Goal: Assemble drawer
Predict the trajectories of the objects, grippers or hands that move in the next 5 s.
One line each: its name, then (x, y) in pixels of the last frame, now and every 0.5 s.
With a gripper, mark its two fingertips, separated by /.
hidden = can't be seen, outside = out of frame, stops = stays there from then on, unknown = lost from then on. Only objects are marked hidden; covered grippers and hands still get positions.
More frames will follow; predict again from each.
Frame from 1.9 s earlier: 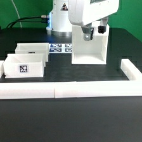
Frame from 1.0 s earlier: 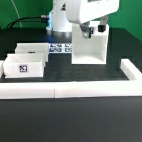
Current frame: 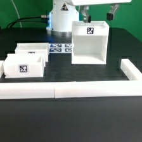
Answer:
white drawer housing: (90, 42) (90, 42) (90, 42) (90, 42) (90, 42) (91, 43) (91, 43) (91, 44) (90, 49) (93, 56) (97, 60)
gripper: (89, 22)/(108, 20) (92, 21)/(113, 20) (91, 23)/(112, 21) (94, 27)/(114, 26) (98, 29)/(114, 28) (105, 29)/(107, 29) (106, 29)/(107, 29) (105, 29)/(106, 29) (105, 34)/(106, 34) (109, 40)/(110, 40) (115, 43)/(117, 43)

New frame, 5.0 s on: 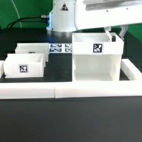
white drawer housing: (97, 60) (94, 59) (94, 56) (98, 55) (103, 55) (108, 56) (113, 58) (115, 60) stops
gripper: (115, 43)/(117, 43) (116, 43)/(118, 43) (117, 42)/(119, 42) (115, 43)/(116, 43) (119, 42)/(120, 43) (122, 45)/(123, 45) (129, 49)/(129, 50) (131, 52)/(132, 52) (128, 49)/(137, 54) (126, 47)/(140, 52) (117, 27)/(135, 27)

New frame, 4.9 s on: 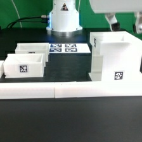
gripper: (117, 30)/(136, 31) (109, 27)/(133, 26) (98, 23)/(126, 20) (81, 24)/(107, 21) (55, 31)/(80, 27) (53, 32)/(78, 30) (38, 43)/(62, 41) (32, 54)/(55, 52) (31, 56)/(54, 54) (31, 64)/(53, 63) (31, 66)/(53, 65)

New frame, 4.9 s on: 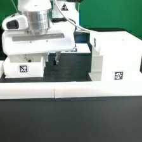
white drawer with knob: (24, 66) (25, 66) (25, 66) (28, 65) (35, 64) (42, 63) (47, 65) (56, 67) (60, 67) (64, 67) (65, 68)
gripper: (31, 66)/(52, 65) (36, 66)/(49, 65) (42, 65)/(43, 65) (42, 65)/(43, 65) (52, 61)/(53, 60) (55, 60)/(57, 60) (58, 62)/(59, 61) (58, 62)/(59, 62) (58, 63)/(58, 63) (54, 64)/(54, 63) (54, 65)/(54, 64)

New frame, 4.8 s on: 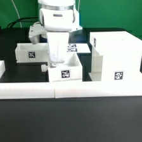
white drawer with knob: (64, 68) (66, 69) (68, 70) (70, 71) (73, 72) (76, 73) (78, 74) (78, 74) (80, 73) (82, 73) (84, 73)
gripper: (54, 64)/(54, 64) (54, 65)/(54, 65) (56, 67)/(56, 66) (62, 70)/(62, 69) (63, 71)/(63, 70) (65, 70)/(65, 69) (66, 70)/(66, 69) (68, 71)/(68, 70) (71, 71)/(71, 70) (73, 71)/(73, 71) (72, 71)/(72, 71)

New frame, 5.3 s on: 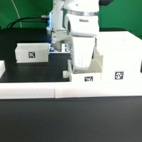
white drawer with knob: (87, 73) (87, 73) (89, 73) (90, 73) (89, 73) (89, 73) (89, 73) (89, 73) (93, 73) (103, 72) (110, 72)
gripper: (75, 71)/(74, 70) (75, 71)/(75, 70) (78, 71)/(77, 70) (77, 70)/(76, 69) (76, 67)/(74, 58) (67, 51)/(66, 42) (53, 57)/(51, 48) (47, 71)/(46, 60) (66, 75)/(64, 64) (74, 75)/(73, 63) (84, 75)/(82, 63)

